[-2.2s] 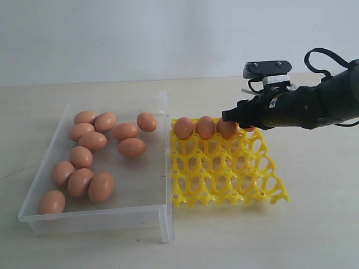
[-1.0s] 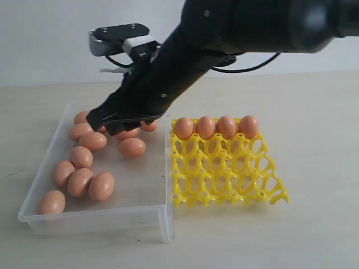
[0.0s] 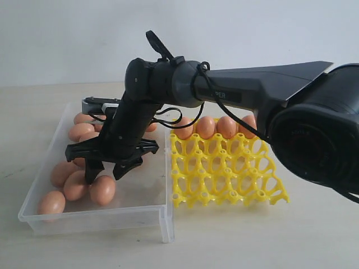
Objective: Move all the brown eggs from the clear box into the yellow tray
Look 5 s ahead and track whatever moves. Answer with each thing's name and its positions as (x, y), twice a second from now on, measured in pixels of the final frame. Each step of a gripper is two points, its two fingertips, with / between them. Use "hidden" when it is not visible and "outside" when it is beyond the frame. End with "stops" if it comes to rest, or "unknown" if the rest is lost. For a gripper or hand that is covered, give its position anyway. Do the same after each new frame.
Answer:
brown egg: (103, 190) (106, 189) (106, 183) (104, 156) (137, 118) (187, 111) (186, 124) (185, 134) (185, 141) stops
robot's right gripper: (87, 179)/(116, 175) (89, 190)/(118, 185) (90, 189)/(117, 185) (77, 158)/(102, 147) (108, 111)/(135, 101) (179, 110)/(205, 105) (172, 118)/(196, 115) (170, 129)/(193, 126) (170, 135)/(193, 131) stops

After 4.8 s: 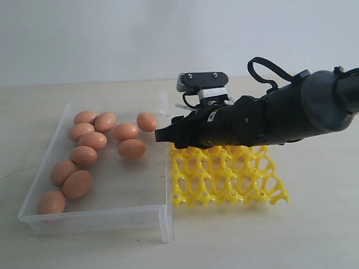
brown egg: (125, 131) (125, 131) (125, 131) (125, 131) (125, 131) (124, 131) (121, 130) (118, 129) (104, 87) (125, 90) (196, 104)
brown egg: (132, 148) (132, 148) (132, 148) (132, 148) (132, 148) (130, 147) (127, 144) (124, 142) (109, 151) (104, 153) (104, 153)
brown egg: (147, 122) (147, 122) (147, 122) (147, 122) (147, 122) (144, 123) (140, 125) (135, 128) (133, 136) (132, 139) (122, 138)
robot's right gripper: (170, 134)/(194, 131) (169, 132)/(194, 129) (129, 136)/(130, 136) (71, 148)/(91, 139) (106, 137)/(124, 122) (114, 153)/(129, 138) (114, 166)/(128, 152) (108, 156)/(123, 143) (73, 74)/(94, 62) (87, 85)/(110, 76) (198, 83)/(220, 79)

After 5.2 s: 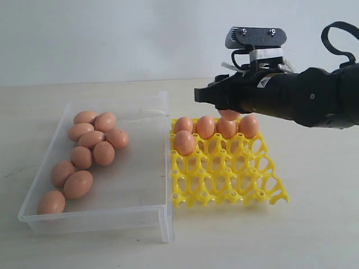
brown egg: (229, 109) (217, 123) (210, 131) (209, 130) (209, 130) (211, 135) (210, 142) stops
robot's right gripper: (207, 91)/(229, 90) (195, 104)/(216, 105) (193, 114)/(213, 114) (193, 112)/(213, 111) (193, 113)/(213, 112) (193, 117)/(212, 117) (189, 118)/(214, 116) (188, 116)/(212, 114) (115, 130)/(122, 125) (63, 153)/(89, 141) (81, 143)/(105, 134)

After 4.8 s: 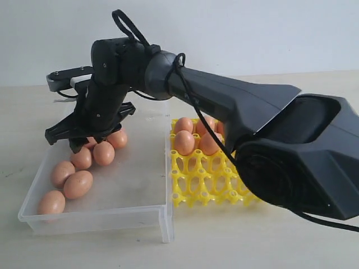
brown egg: (104, 153) (103, 156) (102, 158) (107, 142) (113, 126) (203, 115) (232, 123) (232, 133) (233, 130) (234, 134) (233, 143)
brown egg: (78, 184) (80, 185) (84, 187) (80, 192) (77, 198) stops
brown egg: (81, 157) (79, 158) (71, 159) (73, 158) stops
robot's right gripper: (73, 149)/(98, 139) (84, 149)/(107, 141) (87, 163)/(109, 155) (63, 127)/(86, 116) (85, 125)/(109, 111) (200, 99)/(224, 93) (212, 122)/(234, 117) (218, 125)/(240, 121) (217, 121)/(240, 117) stops

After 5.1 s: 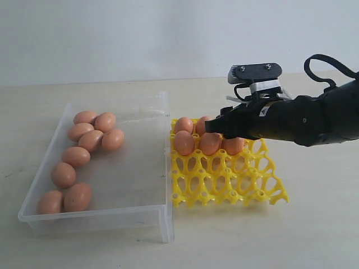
brown egg: (78, 198) (78, 198) (79, 199) (79, 196) (79, 192) (78, 192) (76, 193) (78, 192) (80, 192) (80, 193) (85, 176)
robot's right gripper: (216, 123)/(240, 119) (113, 141)/(128, 133) (66, 186)/(96, 180) (65, 195)/(96, 190) (61, 157)/(91, 149) (64, 177)/(95, 168) (65, 189)/(96, 179) (59, 192)/(90, 182) (61, 195)/(91, 185) (61, 197)/(86, 187) (57, 167)/(82, 154)

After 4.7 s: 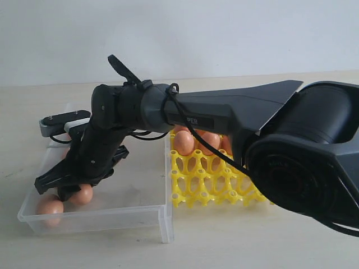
brown egg: (80, 193) (88, 167) (150, 136) (221, 111) (252, 120) (254, 132) (254, 137) (254, 138) (254, 139) (254, 139) hidden
robot's right gripper: (61, 196)/(86, 185) (64, 167)/(88, 153) (110, 119)/(136, 106) (217, 96)/(241, 90) (237, 122)/(260, 118) (239, 126)/(261, 122) (239, 131)/(261, 127) (238, 118)/(264, 115) (164, 118)/(187, 110) (83, 143)/(102, 124) (55, 150)/(72, 127)

